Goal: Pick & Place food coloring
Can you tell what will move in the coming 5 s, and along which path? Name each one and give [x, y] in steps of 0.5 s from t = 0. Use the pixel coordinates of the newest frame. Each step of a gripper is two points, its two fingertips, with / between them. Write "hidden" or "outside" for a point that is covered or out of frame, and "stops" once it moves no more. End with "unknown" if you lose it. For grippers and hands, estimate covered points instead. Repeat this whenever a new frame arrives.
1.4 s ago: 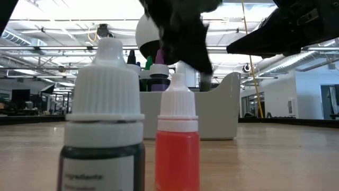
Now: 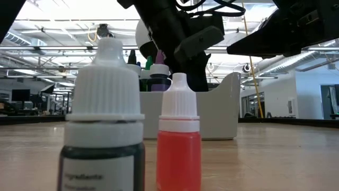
robot's left gripper: [206, 102]/[209, 102] [206, 102]/[209, 102] [205, 91]/[211, 92] outside [64, 25]/[64, 25] outside [65, 5]/[65, 5] [73, 16]/[73, 16] [76, 42]/[75, 42] [79, 66]/[79, 66] [72, 60]/[71, 60]
robot's right gripper: [229, 50]/[229, 51] [229, 51]/[229, 51] [229, 51]/[229, 51] [229, 51]/[229, 51] [230, 49]/[230, 49] [227, 49]/[227, 49] [227, 53]/[227, 53] [222, 56]/[222, 56] [224, 57]/[224, 57] [218, 32]/[218, 32] [217, 25]/[217, 25]

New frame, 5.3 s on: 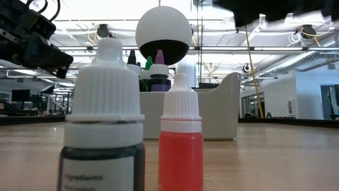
small red food coloring bottle: [181, 136] [181, 136] [181, 136] [181, 136] [181, 136] [181, 136] [182, 136] [184, 136] [178, 81] [177, 3] [186, 27]
robot's left gripper: [73, 61]/[71, 60] [80, 51]/[79, 50] [78, 45]/[76, 44] [78, 45]/[77, 44] [78, 45]/[77, 45] [78, 46]/[76, 46] [78, 46]/[76, 46] [78, 47]/[77, 47] stops
robot's right gripper: [215, 1]/[215, 1] outside outside [171, 2]/[154, 27] [169, 56]/[150, 73] [165, 121]/[146, 114] [142, 111]/[128, 110] [161, 131]/[150, 127] [140, 76]/[137, 78] outside [185, 45]/[187, 45]

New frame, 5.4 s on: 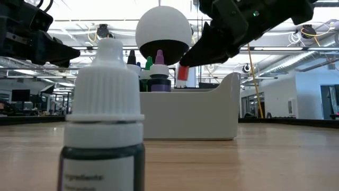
small red food coloring bottle: [184, 68] [185, 90] hidden hidden hidden hidden hidden hidden hidden hidden hidden
robot's right gripper: [180, 64]/[181, 65] [179, 95]/[181, 95] [177, 102]/[180, 102] [186, 98]/[188, 98] [189, 104]/[191, 104] [192, 109]/[193, 108] [192, 109]/[195, 108] outside/[189, 4] outside [261, 18]/[261, 18] [277, 27]/[277, 27]

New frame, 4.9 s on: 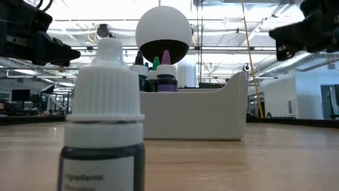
small dark bottle with purple label: [103, 137] [103, 137] [103, 137] [103, 137] [103, 137] [103, 137] [103, 137] [100, 137] [91, 139] hidden hidden
robot's left gripper: [81, 55]/[80, 55] [71, 33]/[70, 33] outside outside [222, 21]/outside [181, 49]/outside [162, 78]/outside [168, 119]/outside [148, 124]/outside outside outside
robot's right gripper: [275, 28]/[275, 28] [283, 23]/[283, 23] [280, 26]/[280, 26] stops

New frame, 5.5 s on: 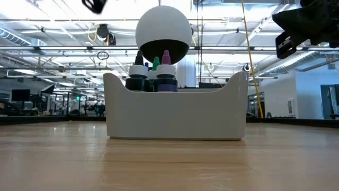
robot's left gripper: outside outside [219, 68]/[220, 68] [206, 77]/[207, 77] [200, 95]/[201, 96] [205, 97]/[205, 97] [206, 97]/[207, 97] [209, 95]/[210, 95] outside [92, 1]/[91, 1] [75, 9]/[75, 9]
robot's right gripper: [282, 28]/[282, 28] [281, 29]/[281, 29] [281, 31]/[281, 31] [281, 30]/[281, 30] [281, 32]/[281, 32] [281, 32]/[281, 32] [281, 32]/[281, 32] [281, 32]/[281, 32] [281, 34]/[281, 34] [274, 38]/[274, 38] [268, 45]/[268, 45]

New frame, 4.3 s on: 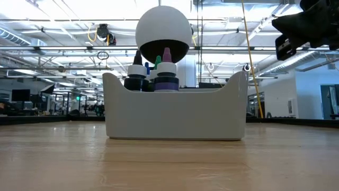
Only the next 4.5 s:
robot's left gripper: outside [81, 23]/[81, 23] [76, 19]/[75, 19] [80, 42]/[80, 42] [80, 46]/[80, 46] [79, 47]/[79, 47] [78, 59]/[78, 59] [86, 67]/[86, 67] stops
robot's right gripper: [281, 34]/[281, 34] [268, 50]/[268, 50] [271, 45]/[271, 45] [270, 37]/[270, 37] [268, 43]/[268, 43] [274, 40]/[274, 40] [273, 51]/[273, 51] stops

